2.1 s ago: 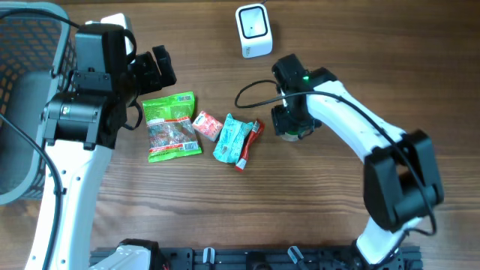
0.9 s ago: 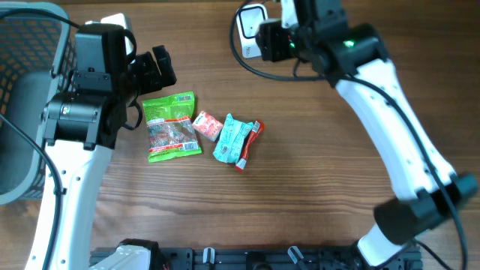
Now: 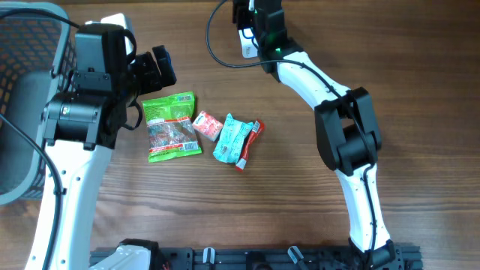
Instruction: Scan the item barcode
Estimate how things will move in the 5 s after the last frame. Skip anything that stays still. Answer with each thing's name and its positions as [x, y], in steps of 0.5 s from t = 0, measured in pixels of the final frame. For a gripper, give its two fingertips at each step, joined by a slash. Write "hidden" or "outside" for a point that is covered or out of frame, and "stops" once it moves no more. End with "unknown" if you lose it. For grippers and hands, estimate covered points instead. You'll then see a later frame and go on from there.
green-lidded jar: hidden [253, 6] hidden [343, 114] [345, 125] [346, 124] hidden [346, 124] stops
red stick packet: [250, 145] [250, 145] [250, 145] [250, 145] [250, 145] [250, 145] [250, 145] [250, 145] [250, 145] [251, 146] [272, 144]
robot's right gripper: outside outside [304, 19]/[331, 18] [330, 123]/[353, 125] [325, 126]/[360, 129] [281, 101]/[313, 101] [259, 145]/[269, 146] [242, 155]/[248, 156] [244, 150]/[251, 151] [244, 149]/[249, 150] [288, 147]/[289, 147]

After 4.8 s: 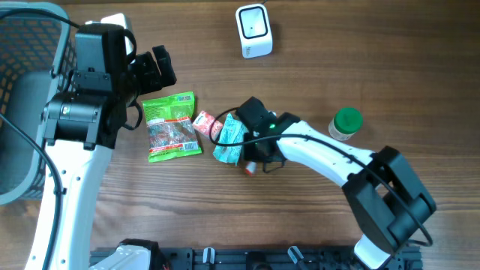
red stick packet: [256, 149] [295, 138] [297, 138] [291, 138] [291, 139] [288, 138] [281, 134] [276, 140] [274, 146] [291, 107] [316, 51]
robot's right gripper: [258, 155]/[258, 155] [296, 139]/[296, 139] [298, 140]/[298, 140] [284, 130]/[292, 128] [291, 151]/[298, 152] [288, 155]/[297, 157] [289, 151]/[290, 151] [285, 159]/[286, 158] [287, 163]/[287, 163] [287, 154]/[288, 154] [321, 67]/[322, 66]

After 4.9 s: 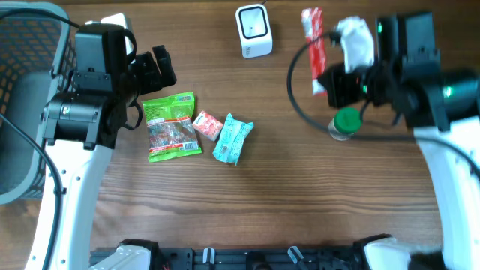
red stick packet: [316, 51] hidden hidden [271, 24] [271, 24] hidden [314, 136] [317, 137] [325, 135] stops
robot's right gripper: [321, 79]/[322, 79] [292, 50]/[293, 50] [279, 26]/[280, 25] [281, 32]/[281, 32] [295, 28]/[296, 28] [303, 117]/[304, 117] [303, 148]/[322, 144] [293, 138]/[297, 137] [294, 138]/[303, 137] [238, 134]/[255, 134] [240, 141]/[250, 142]

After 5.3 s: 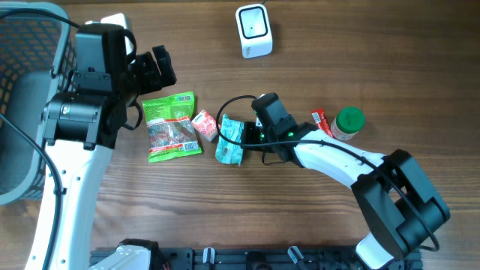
teal packet: [232, 140] [247, 140] [259, 140] [259, 142] [259, 142] [259, 142] [258, 141] [257, 141] [256, 141] [253, 141] [249, 140]
robot's right gripper: [242, 137]/[242, 137] [276, 129]/[276, 129] [256, 137]/[256, 137] [251, 152]/[253, 152] [246, 146]/[254, 148] [253, 155]/[253, 155] [250, 161]/[253, 162] [252, 149]/[252, 149] [247, 151]/[247, 151] [244, 145]/[245, 146] [238, 163]/[238, 164]

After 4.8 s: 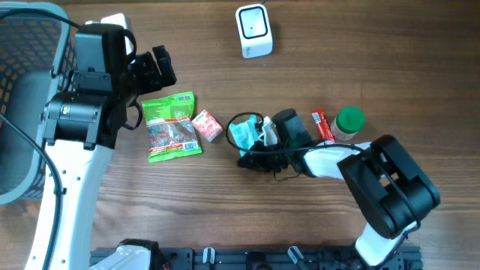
teal packet: [249, 140] [249, 141] [249, 141] [249, 141] [248, 141] [248, 143] [251, 142] [251, 136] [252, 130] [259, 126] [276, 125]
robot's right gripper: [239, 164]/[240, 164] [235, 138]/[236, 138] [254, 152]/[254, 152] [252, 166]/[252, 166] [248, 144]/[248, 145] [243, 159]/[243, 159] [238, 132]/[249, 132] [249, 115]/[267, 109] [251, 130]/[256, 129] [269, 104]/[271, 102] [292, 111]/[295, 109]

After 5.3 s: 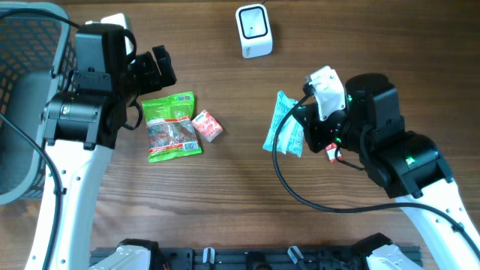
teal packet: [286, 124] [296, 91] hidden hidden [259, 16] [255, 15] [279, 4] [291, 47] [299, 105] [305, 147] [307, 149]
robot's right gripper: [296, 112]/[299, 110] [300, 88]/[303, 87] [303, 9]/[306, 7] outside [249, 9]/[250, 7] [249, 7]/[250, 6] outside outside [311, 113]/[314, 112] [296, 135]/[317, 122] [283, 131]/[289, 130]

